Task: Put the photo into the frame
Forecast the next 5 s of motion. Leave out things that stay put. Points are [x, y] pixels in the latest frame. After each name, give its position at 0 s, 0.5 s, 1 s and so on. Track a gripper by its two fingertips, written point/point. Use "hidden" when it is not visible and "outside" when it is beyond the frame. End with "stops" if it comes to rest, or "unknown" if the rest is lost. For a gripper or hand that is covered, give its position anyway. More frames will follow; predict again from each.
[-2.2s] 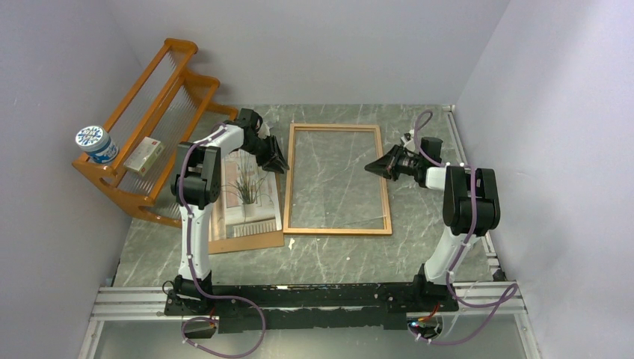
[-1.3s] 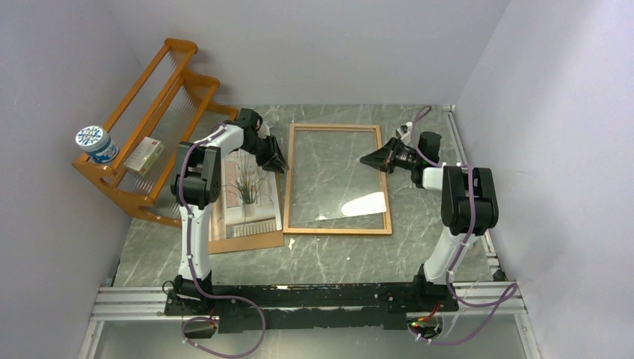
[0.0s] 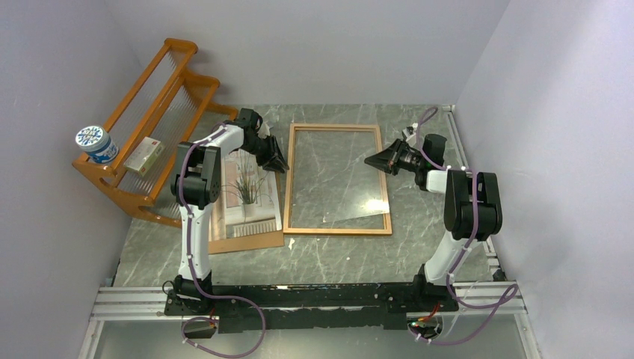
robot's right gripper: [366, 160]/[366, 160] [362, 156]/[362, 156] [360, 160]/[360, 160] [359, 162]/[362, 170] [355, 161]/[362, 175] [353, 160]/[362, 174] [349, 161]/[361, 175] [349, 163]/[361, 176] [349, 164]/[361, 177] [358, 165]/[372, 180] [382, 162]/[400, 178]

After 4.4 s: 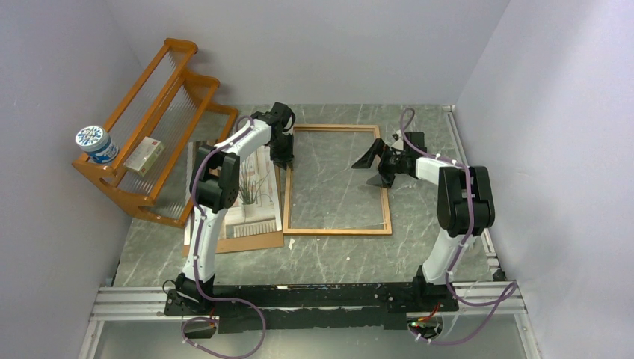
robot's left gripper: [287, 169]/[291, 169] [286, 170]/[294, 169] [282, 170]/[297, 166] [278, 169]/[296, 164] [275, 178]/[294, 172] [277, 179]/[296, 172] [289, 182]/[302, 176] [284, 182]/[298, 173] [235, 196]/[250, 189] [231, 216]/[243, 211] [232, 217]/[243, 211]
robot's right gripper: [354, 166]/[368, 181] [382, 160]/[399, 176] [381, 172]/[399, 186] [379, 210]/[392, 218] [383, 224]/[397, 230] [382, 203]/[399, 210] [368, 182]/[384, 190] [329, 167]/[343, 175] [282, 187]/[294, 191] [274, 209]/[288, 211] [276, 218]/[285, 219]

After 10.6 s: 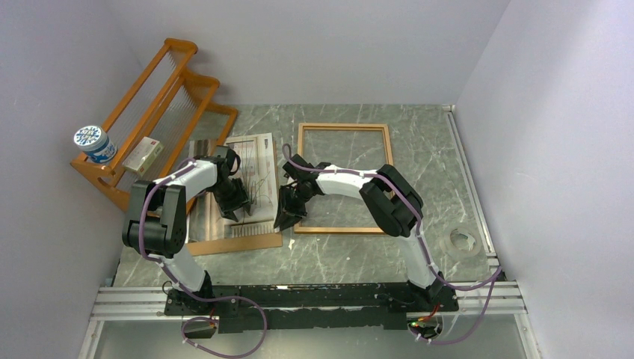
plant photo with white back: [233, 186] [233, 186] [233, 186] [233, 186] [233, 185] [241, 180] [270, 167] [276, 165] [271, 170] [270, 172] [265, 162]
robot's left gripper: [238, 220]/[250, 214] [238, 220]/[250, 214] [239, 220]/[250, 215] [239, 220]/[251, 215] [238, 217]/[250, 212] [232, 192]/[247, 185] [247, 146]/[268, 134] [273, 127]/[294, 117] [269, 135]/[284, 128] [269, 140]/[281, 135] [273, 139]/[273, 139]
robot's right gripper: [275, 227]/[280, 228] [274, 227]/[280, 229] [269, 224]/[276, 227] [262, 209]/[274, 216] [263, 201]/[269, 204] [275, 197]/[276, 197] [300, 174]/[300, 174] [302, 176]/[302, 176] [299, 181]/[300, 181] [297, 180]/[297, 180] [286, 184]/[302, 176]

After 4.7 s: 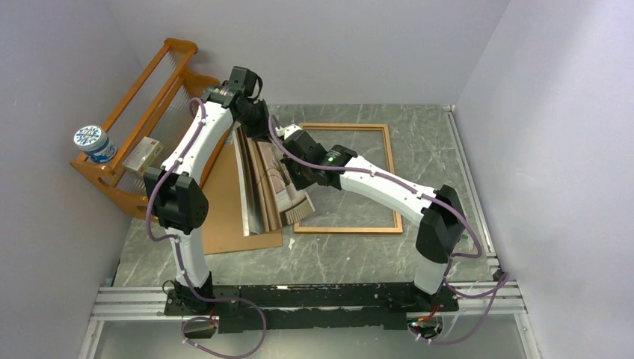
plant photo with white back: [267, 173] [263, 152] [279, 122] [290, 112] [295, 113] [293, 108] [290, 103] [287, 102] [284, 101] [282, 100] [287, 95]
robot's left gripper: [273, 140]/[277, 139] [268, 129]/[268, 129] [274, 113]/[274, 113] [270, 116]/[270, 116] [267, 108]/[267, 108] [252, 97]/[252, 97] [251, 95]/[251, 95] [244, 88]/[244, 88] [252, 99]/[252, 99] [253, 113]/[253, 113] [251, 118]/[251, 118]
robot's right gripper: [297, 181]/[297, 181] [286, 170]/[309, 158] [337, 110]/[354, 115] [332, 102]/[341, 101] [337, 119]/[336, 111] [347, 125]/[342, 112] [341, 127]/[340, 115] [343, 128]/[344, 111] [345, 112]/[354, 97] [343, 90]/[355, 80] [341, 99]/[346, 84]

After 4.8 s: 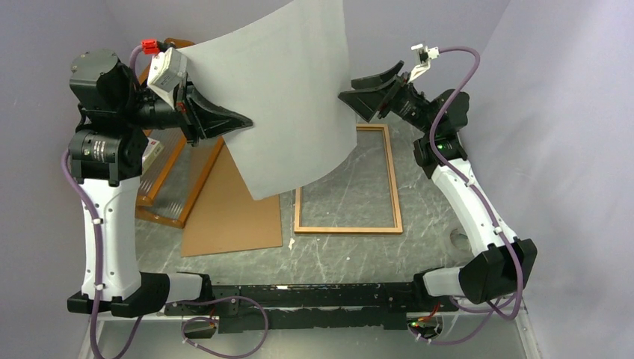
plant photo with white back: [280, 99] [295, 91] [298, 94] [311, 118] [333, 151] [345, 167] [349, 174] [348, 176] stops
robot's left gripper: [251, 120]/[251, 120] [252, 107]/[252, 107] [255, 100]/[255, 100] [246, 91]/[257, 102] [231, 132]/[251, 125] [235, 151]/[254, 140] [238, 154]/[256, 144] [238, 158]/[256, 147] [231, 170]/[250, 158] [214, 197]/[236, 184] [202, 217]/[226, 202]
robot's right gripper: [341, 93]/[350, 81] [347, 109]/[346, 92] [348, 112]/[350, 108] [348, 110]/[348, 110] [360, 142]/[360, 142] [377, 159]/[377, 159] [375, 164]/[375, 164] [364, 163]/[379, 171] [377, 153]/[399, 162] [282, 173]/[300, 177] [261, 198]/[279, 196]

